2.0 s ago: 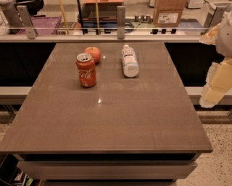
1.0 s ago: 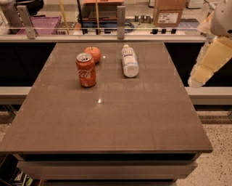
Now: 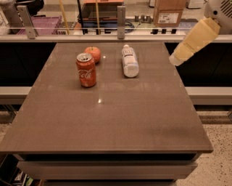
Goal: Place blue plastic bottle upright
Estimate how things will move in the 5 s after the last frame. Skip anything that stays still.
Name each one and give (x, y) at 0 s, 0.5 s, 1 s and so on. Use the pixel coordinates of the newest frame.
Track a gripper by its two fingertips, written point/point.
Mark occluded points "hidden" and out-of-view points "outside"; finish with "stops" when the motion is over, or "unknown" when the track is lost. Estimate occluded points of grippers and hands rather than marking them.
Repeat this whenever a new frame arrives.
robot gripper with yellow fingers: (173, 62)/(212, 23) (168, 57)/(212, 24) (163, 52)/(212, 25) (155, 46)/(207, 28) (143, 36)/(199, 33) (135, 30)/(190, 33) (127, 30)/(180, 34) (124, 33)/(174, 37) (121, 37)/(168, 41) (117, 42)/(163, 46) (113, 46)/(158, 50)

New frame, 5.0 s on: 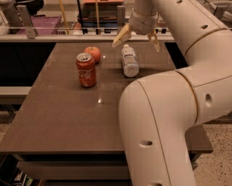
clear plastic water bottle: (130, 61) (130, 61) (130, 61) (130, 61) (130, 61) (128, 61) (128, 60) (127, 60) (127, 60) (136, 59) (144, 56)
robot gripper with yellow fingers: (113, 46)/(158, 50) (112, 49)/(156, 54) (111, 53)/(153, 58) (110, 55)/(150, 60) (112, 57)/(145, 62) (117, 59)/(138, 61) (118, 60)/(136, 61) (118, 60)/(136, 61) (117, 60)/(136, 61) (127, 57)/(145, 58) (135, 54)/(151, 56)

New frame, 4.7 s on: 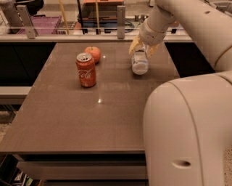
clear plastic water bottle: (140, 58) (146, 55) (152, 52) (159, 46) (164, 35) (165, 27) (162, 23) (156, 22) (152, 21) (150, 22) (148, 22)
robot gripper with yellow fingers: (130, 56)/(149, 57) (137, 53)/(153, 56) (143, 50)/(157, 54) (150, 45)/(161, 49) (155, 35)/(164, 38) (155, 27)/(164, 29) (152, 23)/(161, 24) (146, 24)/(156, 22) (141, 25)/(150, 23) (140, 27)/(149, 23) (139, 28)/(148, 24)

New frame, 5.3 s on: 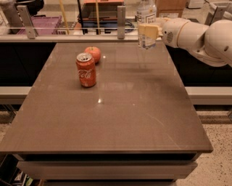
clear plastic water bottle: (146, 23) (144, 25) (142, 28) (139, 31) (137, 35) (135, 38) (133, 41) (131, 42) stops
robot gripper with yellow fingers: (138, 29)/(148, 24) (137, 33)/(146, 26) (135, 37)/(143, 29) (133, 40)/(141, 32) (132, 44)/(139, 35) (130, 46)/(137, 37) (129, 49)/(136, 40) (126, 49)/(133, 41) stops

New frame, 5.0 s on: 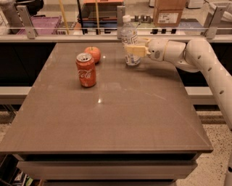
clear plastic water bottle: (130, 42) (130, 42) (130, 42) (131, 42) (134, 42) (135, 42) (134, 43) (133, 43) (132, 43) stops
robot gripper with yellow fingers: (125, 49)/(133, 41) (125, 49)/(133, 41) (125, 49)/(133, 41) (126, 49)/(134, 41) (129, 50)/(137, 41) (130, 50)/(138, 41) (130, 51)/(137, 41) (129, 51)/(136, 41) (128, 51)/(135, 41) (126, 54)/(134, 40) (124, 61)/(136, 36)

